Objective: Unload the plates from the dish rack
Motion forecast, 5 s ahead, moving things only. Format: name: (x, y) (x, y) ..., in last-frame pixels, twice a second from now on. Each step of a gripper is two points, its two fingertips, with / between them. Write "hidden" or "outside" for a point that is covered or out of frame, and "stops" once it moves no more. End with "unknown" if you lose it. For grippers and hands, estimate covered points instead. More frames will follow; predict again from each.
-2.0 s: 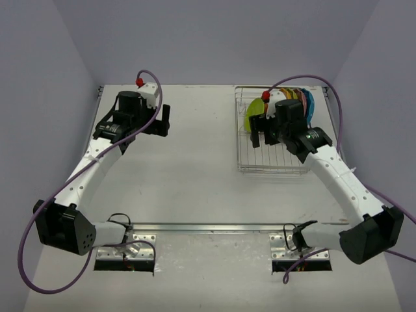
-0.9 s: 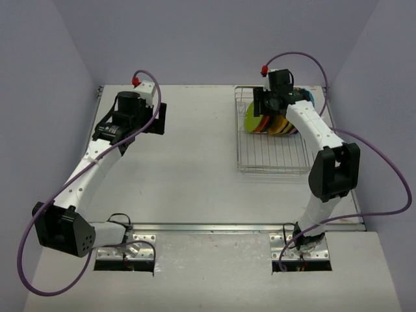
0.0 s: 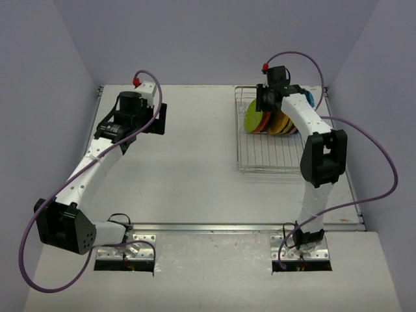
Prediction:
small lime green plate: (254, 115) (255, 114) (252, 101) (230, 108) (206, 138) (202, 141) (184, 134) (157, 123) (144, 119) stops
robot's left gripper: (139, 117)/(162, 123) (138, 118)/(162, 123) (137, 118)/(161, 123) (167, 126)/(183, 133) (180, 127)/(189, 132) (186, 132)/(186, 132) (142, 116)/(142, 116) (132, 118)/(132, 118) (130, 121)/(131, 121) (122, 124)/(129, 120) (127, 93)/(140, 95)
robot's right gripper: (258, 109)/(265, 109) (262, 111)/(262, 111) (265, 95)/(265, 95) (245, 96)/(245, 96) (220, 132)/(220, 132) (217, 134)/(217, 134) (218, 126)/(235, 123) (232, 123)/(251, 121) (243, 126)/(262, 125) (248, 126)/(266, 126) (260, 117)/(269, 117)

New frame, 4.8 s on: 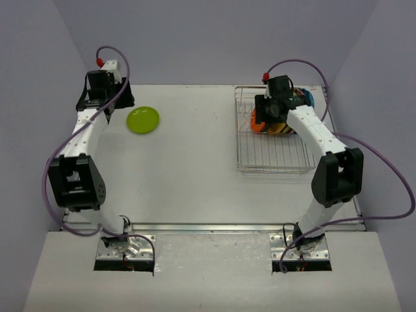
small orange plate: (261, 115) (261, 115) (261, 115) (260, 102) (236, 101) (211, 121) (202, 134) (159, 113) (145, 113) (142, 115) (141, 117)
robot's left gripper: (121, 100)/(132, 99) (124, 110)/(137, 111) (123, 110)/(137, 110) (122, 110)/(138, 110) (140, 105)/(156, 108) (178, 116)/(186, 122) (195, 130)/(195, 131) (141, 110)/(142, 110) (140, 115)/(141, 114) (135, 116)/(136, 115) (126, 119)/(135, 114)
robot's right gripper: (257, 121)/(269, 121) (262, 113)/(270, 113) (266, 112)/(269, 112) (271, 106)/(271, 106) (260, 80)/(260, 80) (219, 126)/(219, 126) (220, 127)/(220, 127) (216, 126)/(235, 119) (220, 126)/(239, 120) stops

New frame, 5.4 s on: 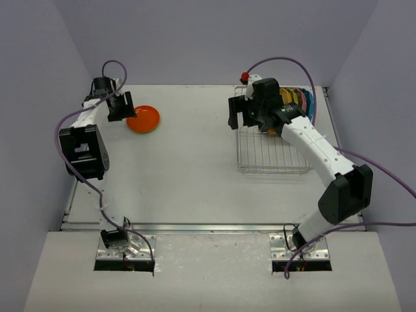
small black plate: (268, 116) (268, 116) (268, 116) (263, 103) (246, 98) (217, 119) (205, 133) (179, 117) (156, 113) (143, 113) (143, 118)
robot's left gripper: (124, 118)/(136, 116) (140, 97)/(155, 100) (141, 106)/(156, 109) (140, 106)/(158, 110) (148, 104)/(169, 110) (178, 116)/(186, 122) (188, 129)/(191, 131) (163, 119)/(163, 119) (133, 114)/(133, 114) (129, 119)/(132, 117) (115, 114)/(128, 110)
robot's right gripper: (230, 122)/(250, 117) (267, 114)/(280, 114) (270, 111)/(278, 111) (278, 109)/(278, 109) (261, 85)/(261, 85) (223, 121)/(223, 121) (219, 127)/(219, 127) (219, 124)/(237, 119) (224, 123)/(244, 119) (224, 124)/(244, 120) (233, 121)/(255, 116)

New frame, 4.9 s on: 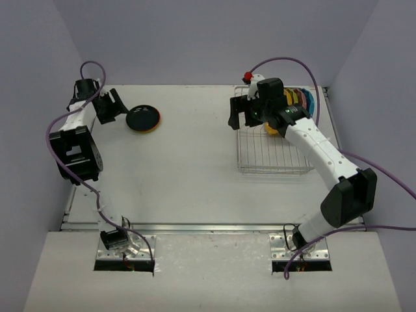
yellow dotted plate: (278, 112) (278, 112) (278, 112) (278, 112) (278, 112) (277, 112) (276, 112) (275, 111) (278, 104) (259, 104) (235, 109)
robot's left gripper: (118, 118)/(130, 112) (128, 109)/(146, 112) (134, 113)/(152, 117) (134, 113)/(152, 117) (134, 114)/(152, 118) (134, 115)/(152, 118) (135, 115)/(153, 119) (132, 115)/(156, 120) (132, 115)/(156, 119) (144, 113)/(165, 118) (174, 111)/(186, 118)
robot's right gripper: (230, 122)/(251, 117) (277, 110)/(289, 109) (290, 107)/(296, 107) (284, 103)/(292, 102) (278, 104)/(292, 103) (273, 105)/(290, 105) (275, 113)/(281, 113) (277, 116)/(281, 116) (279, 102)/(283, 102) (267, 94)/(271, 93) (238, 109)/(242, 108)

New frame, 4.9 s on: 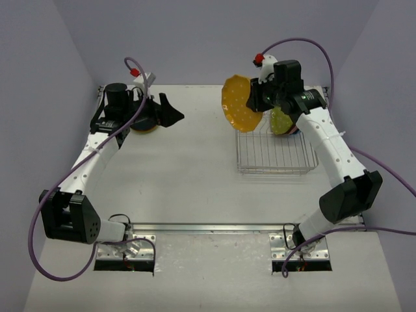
yellow dotted plate: (242, 103) (217, 121) (209, 126) (206, 130) (193, 122) (185, 115) (188, 119) (189, 119) stops
robot's left gripper: (168, 109)/(183, 116) (185, 125)/(192, 130) (192, 135)/(194, 137) (194, 136)/(194, 136) (174, 123)/(175, 123) (171, 128)/(173, 127) (176, 125)/(178, 124) (175, 127)/(180, 125) (171, 125)/(181, 124) (163, 89)/(181, 92) (158, 109)/(176, 113)
robot's right gripper: (248, 103)/(251, 102) (221, 125)/(223, 124) (214, 128)/(216, 128) (212, 128)/(214, 128) (224, 116)/(235, 119) (234, 112)/(247, 118) (234, 113)/(247, 119) (234, 114)/(247, 120) (238, 114)/(253, 119) (275, 109)/(290, 108) (282, 106)/(297, 106)

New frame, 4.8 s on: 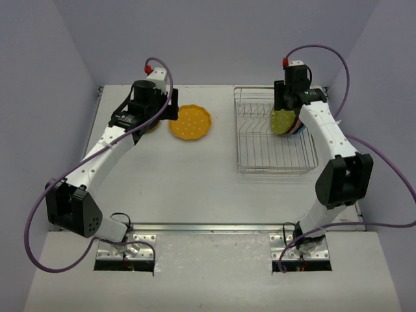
green dotted plate: (284, 112) (284, 112) (284, 112) (282, 112) (284, 111) (277, 106) (275, 100) (258, 94) (227, 116) (221, 123) (221, 122)
robot's left gripper: (158, 104)/(177, 108) (157, 107)/(176, 111) (158, 107)/(177, 111) (159, 108)/(178, 112) (157, 107)/(179, 111) (154, 106)/(177, 110) (150, 106)/(174, 109) (155, 112)/(169, 112) (192, 122)/(200, 128) (198, 127)/(205, 131) (184, 119)/(192, 121)
robot's right gripper: (282, 105)/(297, 104) (283, 111)/(298, 110) (281, 112)/(294, 113) (286, 113)/(290, 114) (288, 111)/(292, 111) (278, 101)/(283, 100) (278, 91)/(283, 89) (266, 87)/(271, 86) (231, 114)/(234, 114) stops

